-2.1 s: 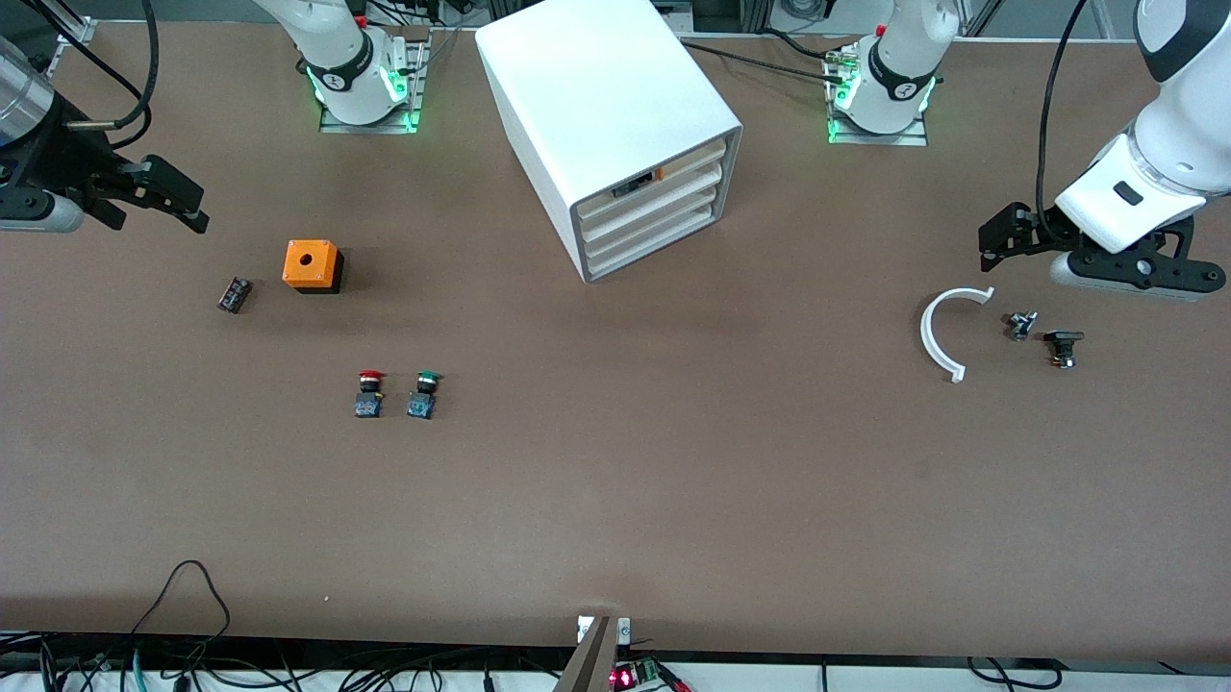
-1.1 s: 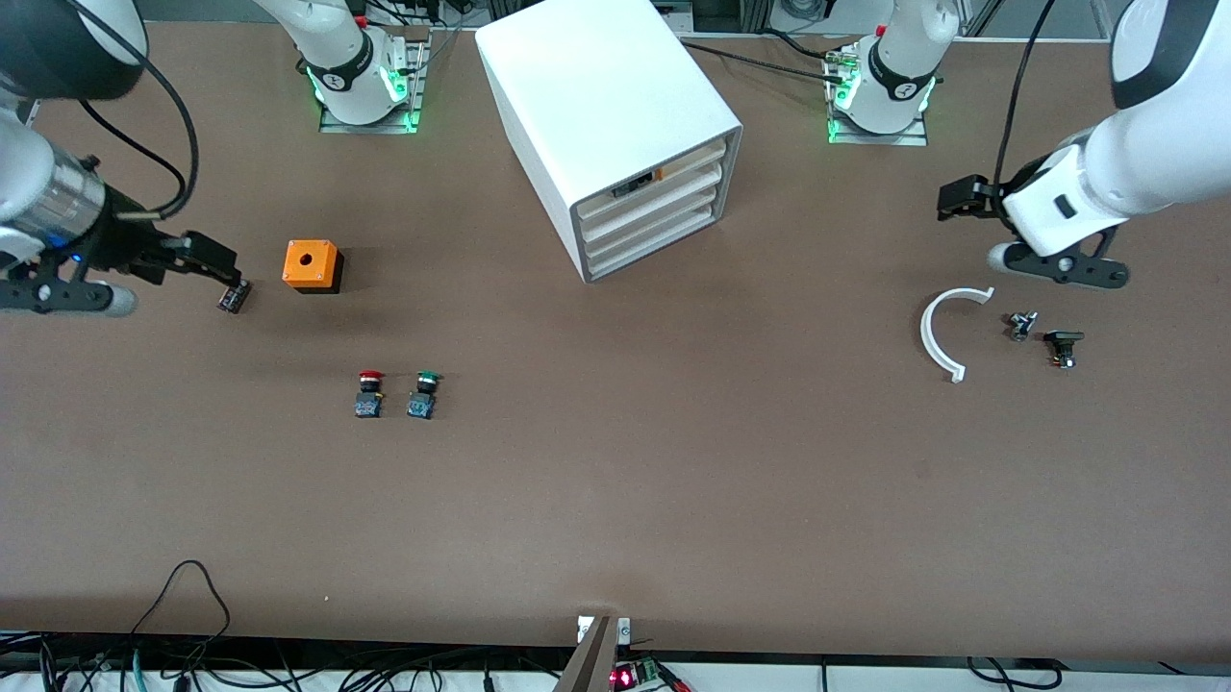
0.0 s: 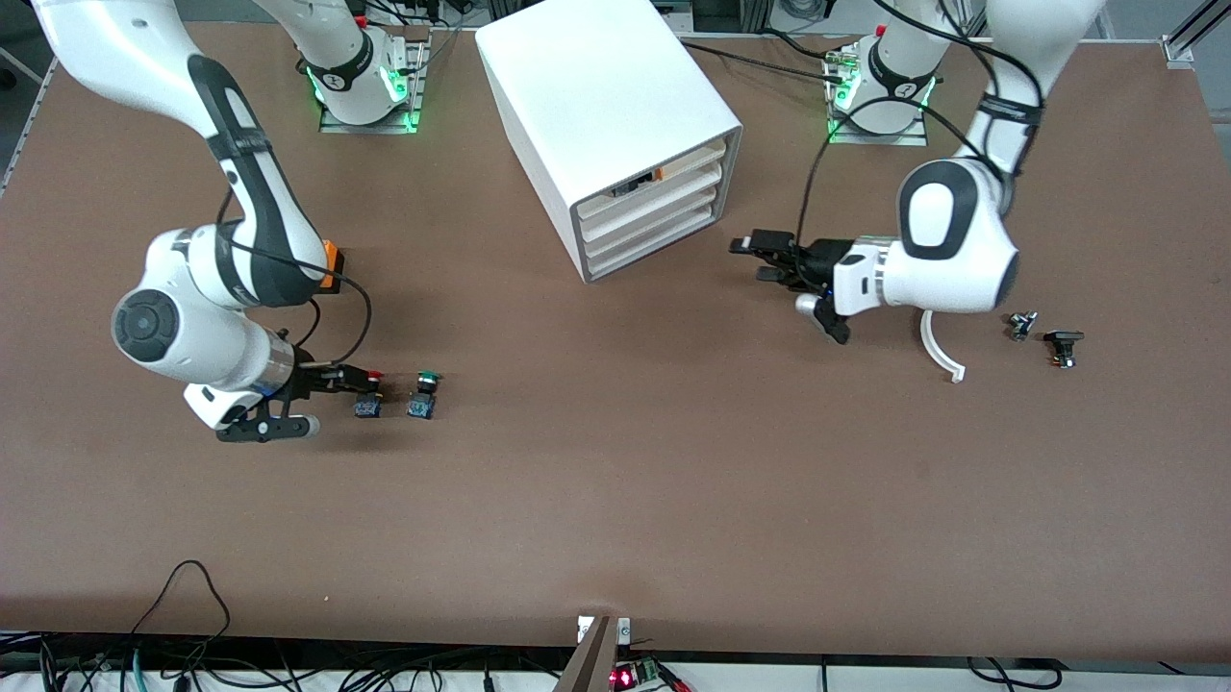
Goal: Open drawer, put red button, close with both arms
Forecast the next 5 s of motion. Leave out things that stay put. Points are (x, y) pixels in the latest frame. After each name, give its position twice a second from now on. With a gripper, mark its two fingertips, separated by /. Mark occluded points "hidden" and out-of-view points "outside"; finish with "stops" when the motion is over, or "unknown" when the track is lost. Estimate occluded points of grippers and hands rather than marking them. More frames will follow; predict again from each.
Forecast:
red push button: (369, 394) (369, 394) (369, 394) (363, 395) (367, 385) (417, 361) (493, 330) (569, 300) (628, 292) (683, 290) (688, 292)
white drawer: (623, 156) (623, 156) (623, 156) (623, 156) (635, 173) (650, 195) (663, 216) (676, 236) stops
robot's left gripper: (733, 249)/(759, 274) (688, 215)/(702, 241) (668, 201)/(680, 224) (656, 196)/(661, 206) (663, 208)/(665, 213) (710, 267)/(712, 272) (725, 282)/(732, 297) (761, 274)/(784, 298) (833, 262)/(883, 277) (869, 267)/(935, 277) (880, 268)/(948, 278)
robot's right gripper: (307, 392)/(360, 389) (337, 406)/(385, 401) (355, 407)/(377, 405) (351, 411)/(372, 409) (344, 401)/(367, 402) (377, 372)/(401, 379) (442, 344)/(465, 356) (542, 302)/(562, 320) (631, 289)/(646, 308) (667, 287)/(679, 306) (666, 283)/(689, 321)

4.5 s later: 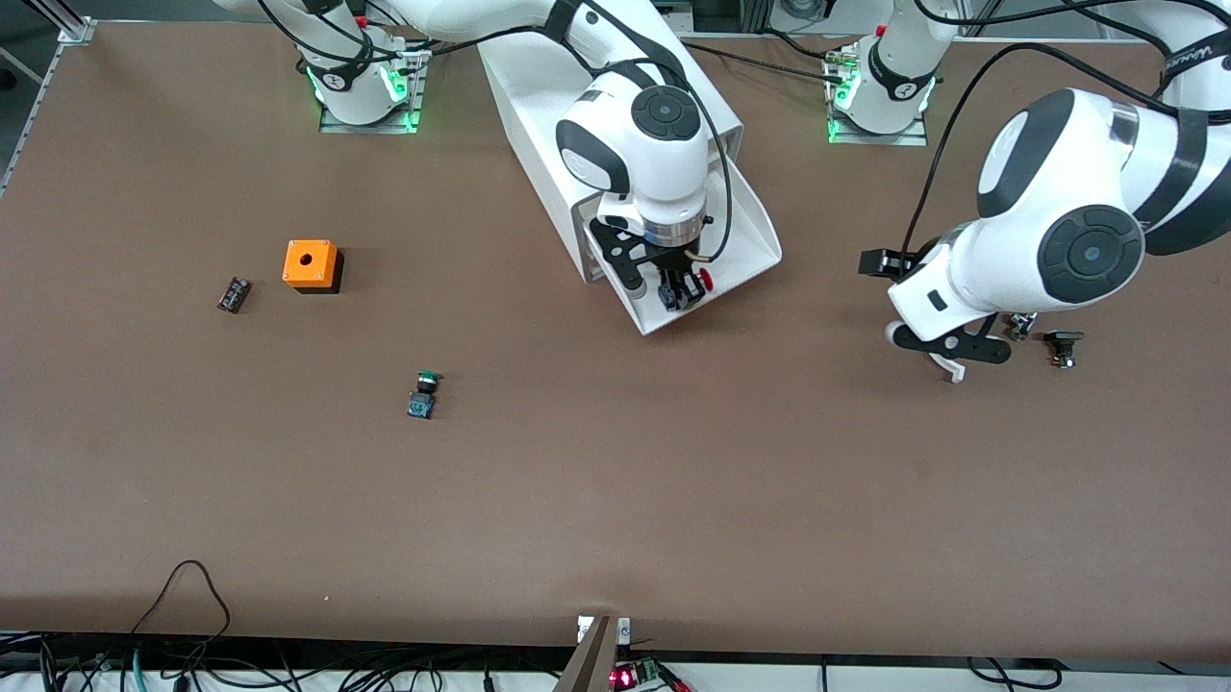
red push button: (687, 290) (688, 292) (689, 292) (689, 292) (689, 292) (689, 292) (686, 291) (682, 284) (668, 262) (644, 229) (632, 210)
white drawer: (679, 240) (679, 240) (679, 240) (679, 240) (679, 240) (679, 240) (678, 238) (675, 231) (660, 210) (636, 177) (624, 158)
robot's left gripper: (872, 268)/(938, 278) (880, 268)/(948, 277) (869, 268)/(935, 278) (791, 302)/(850, 294) (742, 333)/(793, 317) (713, 315)/(760, 298) (702, 319)/(748, 300) (691, 310)/(735, 288) (678, 284)/(724, 264) (659, 251)/(706, 234) (643, 231)/(692, 216)
robot's right gripper: (668, 287)/(680, 305) (665, 284)/(689, 324) (582, 312)/(631, 346) (409, 344)/(474, 360) (272, 361)/(340, 363) (215, 309)/(285, 311) (184, 260)/(256, 264) (165, 242)/(238, 247) (156, 237)/(229, 243) (140, 228)/(214, 235) (136, 226)/(210, 233)

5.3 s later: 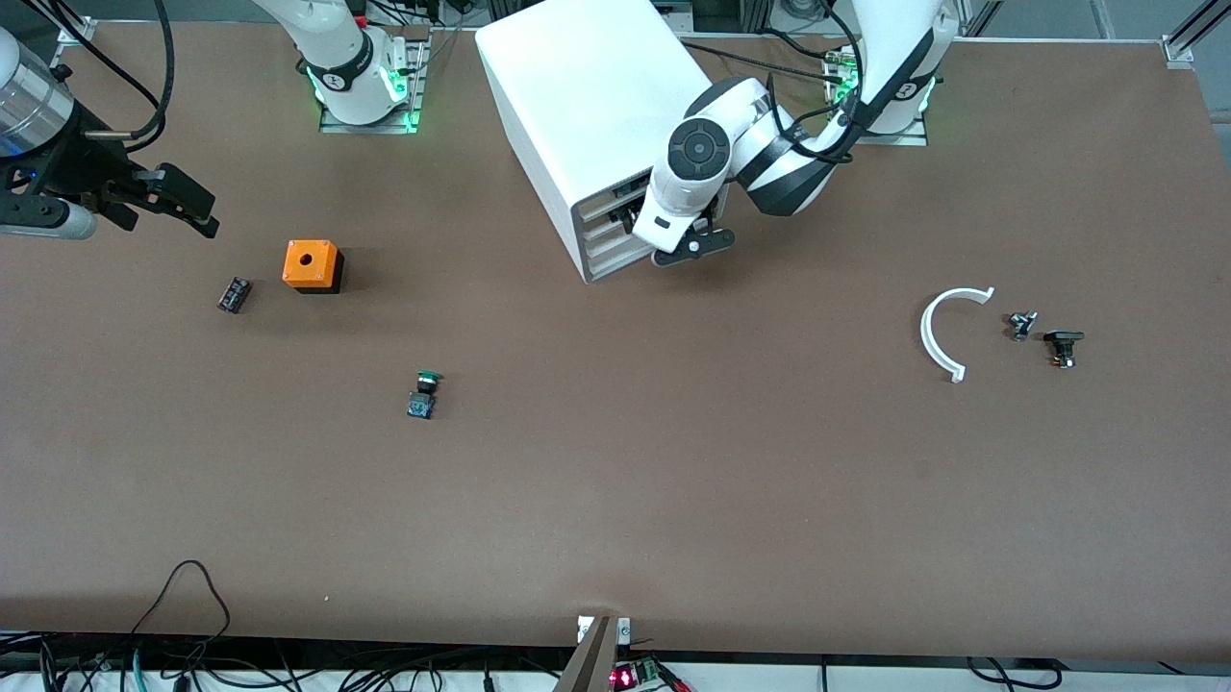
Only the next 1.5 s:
robot's left gripper: (640, 227)/(688, 213) (658, 238)/(709, 218) (706, 268)/(766, 253) (811, 304)/(880, 307)

